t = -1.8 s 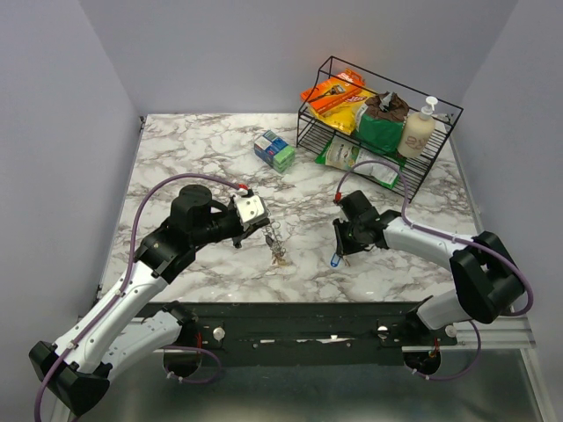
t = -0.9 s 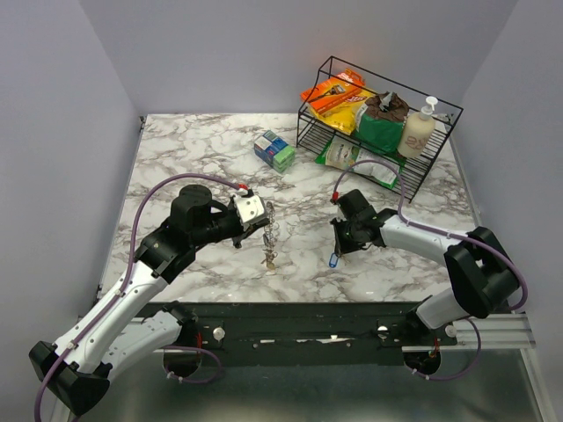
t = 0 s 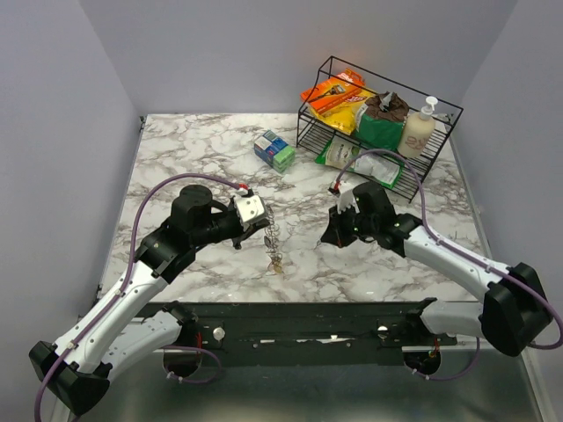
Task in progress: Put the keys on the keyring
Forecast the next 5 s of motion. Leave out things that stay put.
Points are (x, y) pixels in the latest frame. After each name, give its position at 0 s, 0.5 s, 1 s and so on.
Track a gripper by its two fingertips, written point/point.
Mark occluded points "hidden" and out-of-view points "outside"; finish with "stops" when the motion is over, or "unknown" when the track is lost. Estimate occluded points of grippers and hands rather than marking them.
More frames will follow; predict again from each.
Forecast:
key with blue tag: (319, 243) (310, 252) (308, 252) (304, 244) (296, 232) (288, 232) (286, 236) (286, 237) stops
robot's left gripper: (270, 223)/(270, 223) (272, 225)/(272, 225) (273, 226)/(273, 226) (275, 228)/(275, 228) stops
robot's right gripper: (322, 238)/(322, 238) (313, 245)/(313, 245) (311, 247)/(311, 247) (308, 237)/(308, 237) (299, 223)/(299, 223) (290, 223)/(290, 223) (286, 228)/(286, 228) (284, 230)/(284, 230) stops

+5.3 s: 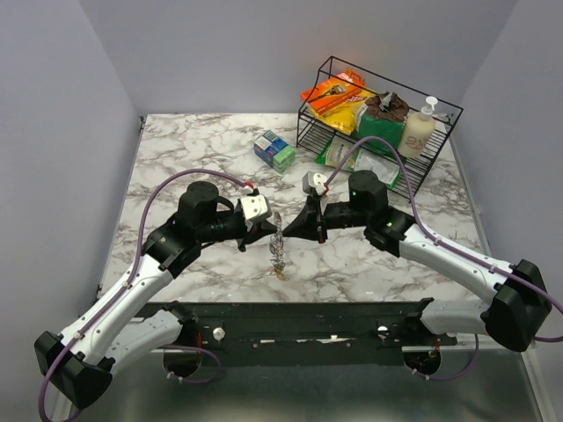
robot's right gripper: (283, 233)/(283, 233) (282, 233)/(282, 233) (282, 233)/(282, 233) (282, 231)/(282, 231) (282, 228)/(282, 228) (282, 228)/(282, 228) (283, 229)/(283, 229) (285, 232)/(286, 229) (294, 240)/(297, 217) (299, 236)/(300, 219) (294, 237)/(294, 222)

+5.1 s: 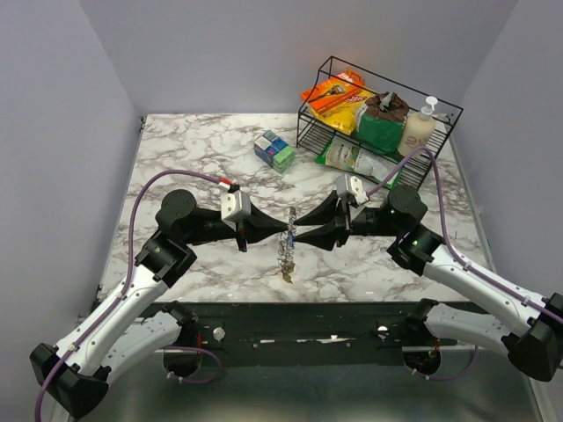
key with blue tag: (290, 238) (291, 242) (290, 243) (292, 244) (292, 246) (296, 249) (296, 249) (297, 248) (298, 247) (299, 240) (298, 235)
robot's left gripper: (289, 226)/(289, 226) (289, 227)/(289, 227) (289, 228)/(289, 228) (288, 225)/(288, 234) (284, 224)/(285, 236) (290, 227)/(290, 235) (293, 230)/(294, 237) (296, 236)/(296, 236) (297, 236)/(297, 236) (297, 234)/(297, 234) (298, 226)/(298, 226)
robot's right gripper: (294, 237)/(293, 223) (289, 233)/(289, 233) (290, 233)/(290, 233) (290, 233)/(290, 233) (290, 236)/(290, 236) (294, 241)/(294, 241) (294, 241)/(294, 241) (294, 240)/(294, 240) (295, 240)/(295, 240) (298, 235)/(298, 223) (303, 224)/(307, 208)

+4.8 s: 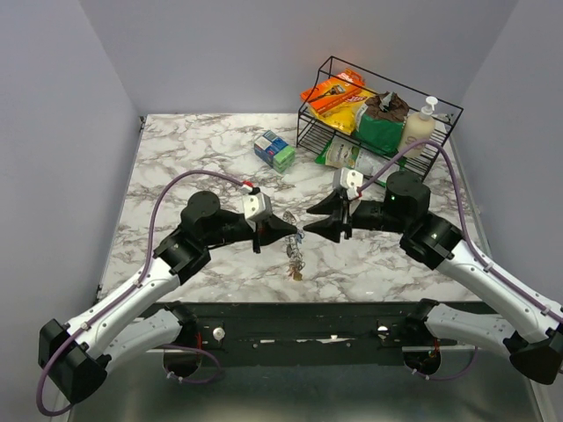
robot's right gripper: (303, 227)/(306, 211) (303, 220)/(305, 208) (301, 225)/(302, 216) (299, 228)/(299, 225) (309, 223)/(310, 212) (303, 231)/(302, 221) (304, 238)/(303, 226) stops

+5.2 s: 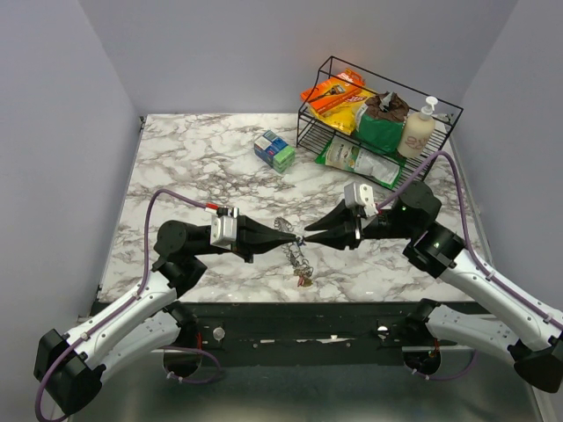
robot's right gripper: (305, 238)/(304, 229) (310, 239)/(309, 228) (305, 238)/(305, 230) (305, 244)/(304, 236) (303, 245)/(302, 238) (302, 242)/(301, 240) (301, 243)/(301, 243) (299, 244)/(299, 243) (308, 247)/(306, 232) (304, 239)/(304, 226) (304, 246)/(302, 232)

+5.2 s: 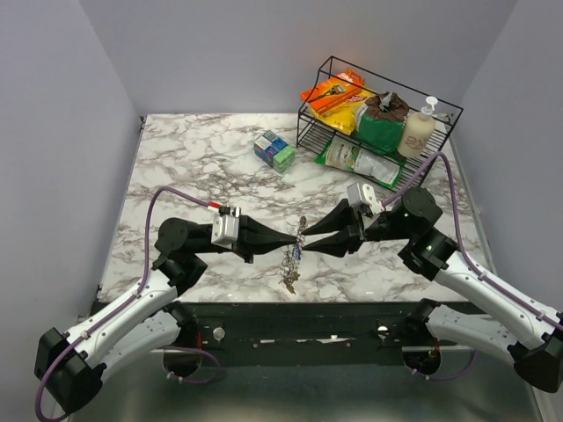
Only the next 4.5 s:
robot's left gripper: (297, 239)/(297, 239) (297, 239)/(297, 239) (297, 238)/(297, 238) (295, 231)/(296, 237) (292, 216)/(293, 234) (291, 226)/(292, 242) (294, 232)/(295, 245) (298, 236)/(298, 245) (299, 242)/(299, 242) (297, 237)/(297, 237)
robot's right gripper: (303, 246)/(301, 233) (299, 243)/(298, 234) (297, 239)/(297, 239) (295, 237)/(295, 237) (298, 239)/(298, 239) (301, 240)/(301, 240) (301, 242)/(301, 242) (301, 242)/(301, 242) (301, 241)/(301, 241) (304, 233)/(304, 230)

